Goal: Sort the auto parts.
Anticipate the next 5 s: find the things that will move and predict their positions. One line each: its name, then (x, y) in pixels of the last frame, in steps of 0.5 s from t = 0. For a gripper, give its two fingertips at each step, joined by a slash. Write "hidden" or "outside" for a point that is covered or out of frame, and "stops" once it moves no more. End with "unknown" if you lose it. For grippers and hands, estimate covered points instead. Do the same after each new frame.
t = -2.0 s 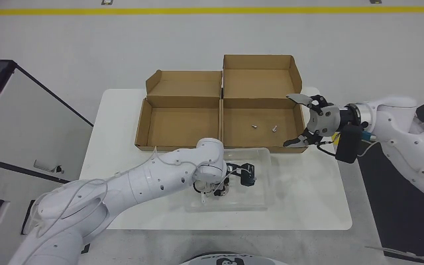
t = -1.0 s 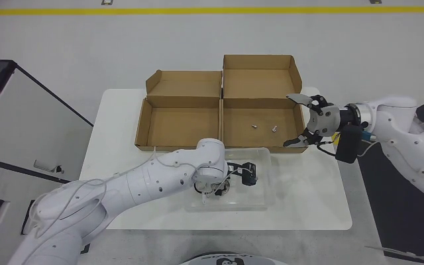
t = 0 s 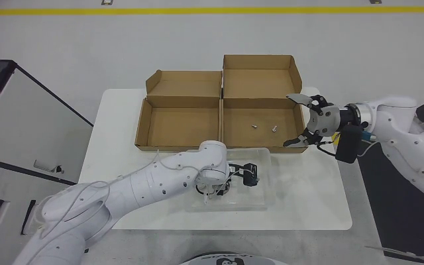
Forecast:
metal flange hub: (223, 188) (224, 184) (229, 170) (231, 150) (235, 140) (235, 145) (224, 138) (217, 136) (211, 136) (211, 136) (187, 133)
robot's left gripper: (222, 179)/(222, 193) (223, 179)/(223, 186) (228, 165)/(228, 172) (231, 146)/(231, 154) (236, 136)/(236, 145) (236, 139)/(235, 150) (224, 128)/(223, 142) (212, 125)/(212, 140) (208, 126)/(208, 141) (208, 126)/(208, 140) (182, 122)/(181, 138)

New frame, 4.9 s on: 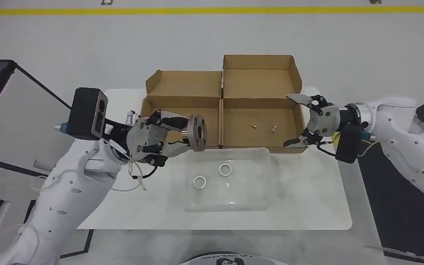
metal flange hub: (195, 133) (155, 134) (117, 117) (122, 119) (132, 124) (148, 130) (148, 126) (144, 120) (140, 113) (171, 110) (203, 108)
robot's left gripper: (190, 121)/(189, 136) (148, 121)/(145, 139) (111, 104)/(107, 123) (155, 119)/(153, 135) (102, 105)/(97, 122) (130, 115)/(128, 131) (134, 114)/(131, 130) (127, 110)/(124, 126) (133, 104)/(131, 119) (192, 96)/(195, 106) (227, 111)/(230, 120)

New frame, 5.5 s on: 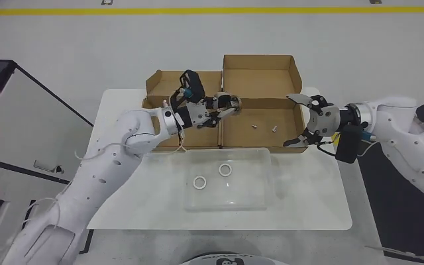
metal flange hub: (234, 105) (222, 103) (209, 105) (202, 115) (200, 120) (200, 121) (199, 121) hidden hidden hidden (199, 121)
robot's left gripper: (230, 100)/(233, 107) (222, 101)/(225, 106) (207, 99)/(209, 105) (201, 114)/(202, 120) (200, 118)/(201, 124) (199, 116)/(200, 122) (198, 112)/(200, 125) (199, 92)/(205, 126) (200, 87)/(208, 126) (201, 119)/(203, 164) (202, 131)/(206, 177)

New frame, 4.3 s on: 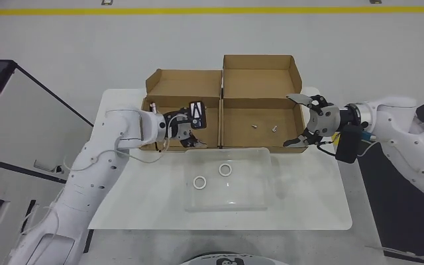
robot's left gripper: (200, 105)/(206, 149) (202, 131)/(206, 176) (202, 131)/(206, 177) (212, 146)/(214, 192) (203, 155)/(205, 200) (203, 164)/(203, 193) (203, 171)/(203, 191) (202, 169)/(202, 186) (203, 168)/(202, 185) (201, 169)/(200, 185) (199, 171)/(198, 185)

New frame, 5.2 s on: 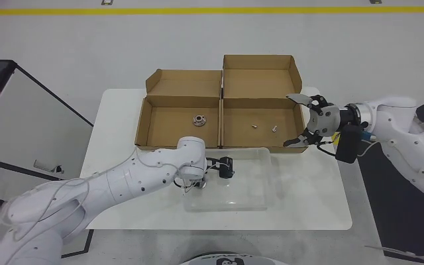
white ring: (199, 182) (199, 182) (205, 171) (213, 151) (215, 144) (204, 142) (195, 135) (177, 148) (168, 145) (154, 138) (124, 134)
robot's left gripper: (198, 171)/(198, 184) (198, 176)/(197, 180) (204, 168)/(204, 169) (213, 143)/(213, 144) (218, 136)/(218, 137) (210, 131)/(210, 131) (200, 121)/(200, 122) (183, 132)/(183, 133) (171, 126)/(171, 128) (164, 121)/(164, 123) (119, 111)/(119, 112)

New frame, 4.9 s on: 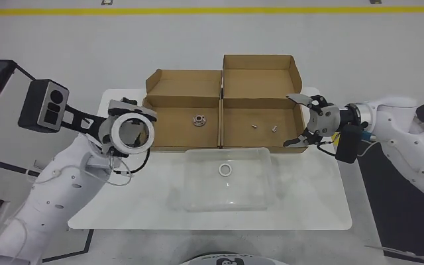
white ring: (132, 133) (95, 135) (160, 147) (162, 147) (165, 146) (150, 139) (130, 130) (171, 112) (216, 96) (219, 96) (203, 105)
robot's left gripper: (136, 112)/(136, 114) (99, 111)/(99, 112) (163, 127)/(163, 129) (100, 108)/(100, 109) (170, 128)/(170, 130) (132, 109)/(132, 110) (130, 108)/(129, 109) (129, 84)/(129, 85) (217, 97)/(218, 97) (220, 88)/(221, 89) (204, 98)/(205, 99)

